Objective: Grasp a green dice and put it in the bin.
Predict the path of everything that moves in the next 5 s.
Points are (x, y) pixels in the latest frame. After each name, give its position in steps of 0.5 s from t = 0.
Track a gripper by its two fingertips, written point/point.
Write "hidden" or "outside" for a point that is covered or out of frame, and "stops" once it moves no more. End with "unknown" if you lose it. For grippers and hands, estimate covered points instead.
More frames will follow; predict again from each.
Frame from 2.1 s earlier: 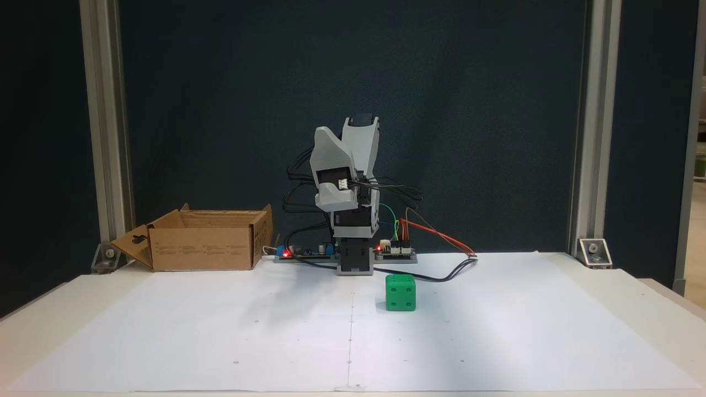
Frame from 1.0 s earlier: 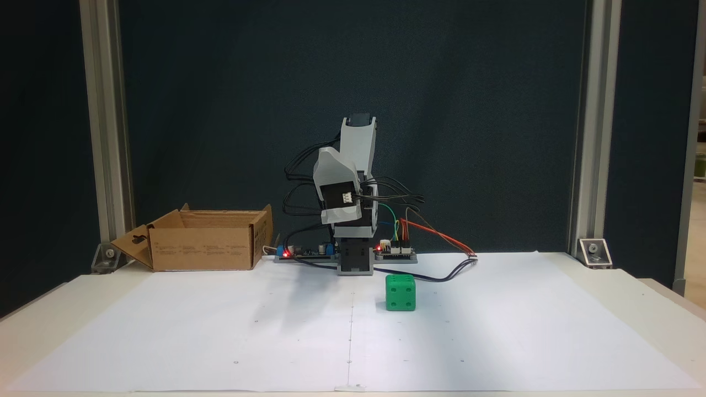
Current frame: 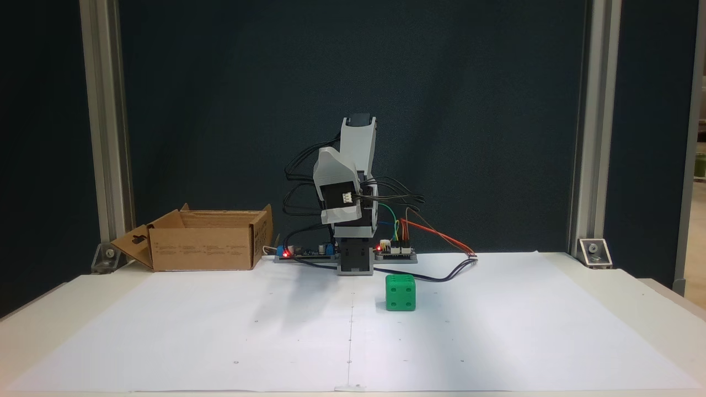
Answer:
robot gripper: (325, 149)/(330, 217) (325, 151)/(330, 219) (318, 176)/(329, 236) (347, 190)/(353, 229) (377, 204)/(377, 222) (406, 218)/(402, 215) (402, 245)/(399, 239) (396, 258)/(394, 251) (394, 262)/(392, 254) (396, 268)/(392, 261) (397, 288)/(395, 278)

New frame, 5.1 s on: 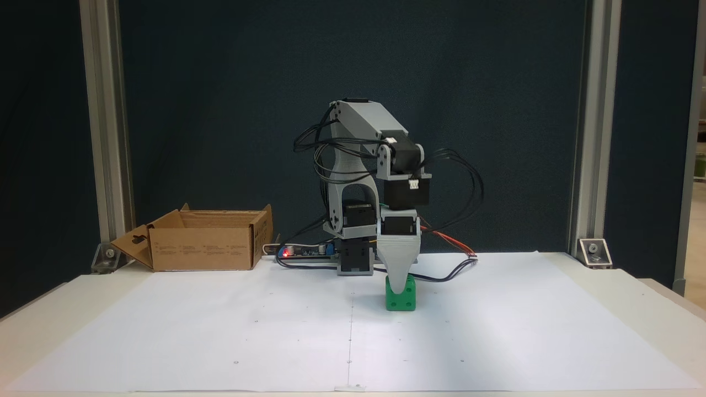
green dice: (400, 293) (400, 293) (400, 293) (396, 261) (368, 208) (273, 170) (214, 185) hidden hidden hidden hidden
robot gripper: (397, 292)/(396, 282) (396, 301)/(396, 289) (394, 310)/(395, 295) (388, 280)/(391, 267) (356, 223)/(369, 218) (250, 179)/(288, 183) (195, 193)/(229, 197) (172, 184)/(211, 198) (149, 175)/(193, 199) (178, 152)/(225, 190) (287, 154)/(318, 201)

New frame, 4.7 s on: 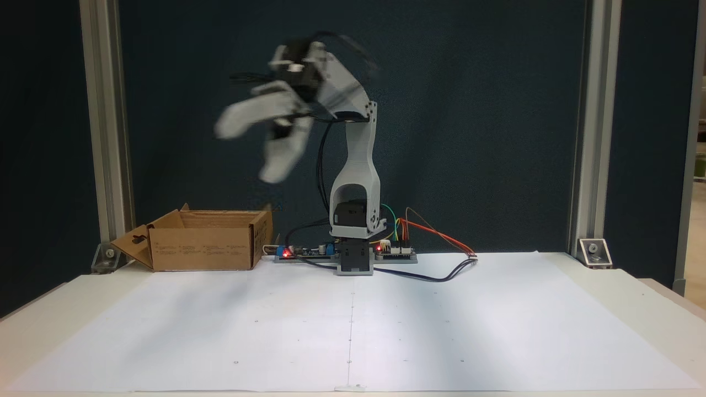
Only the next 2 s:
robot gripper: (222, 135)/(268, 180) (330, 168)/(352, 215) (327, 190)/(352, 246) (327, 172)/(343, 235) (327, 154)/(333, 225)

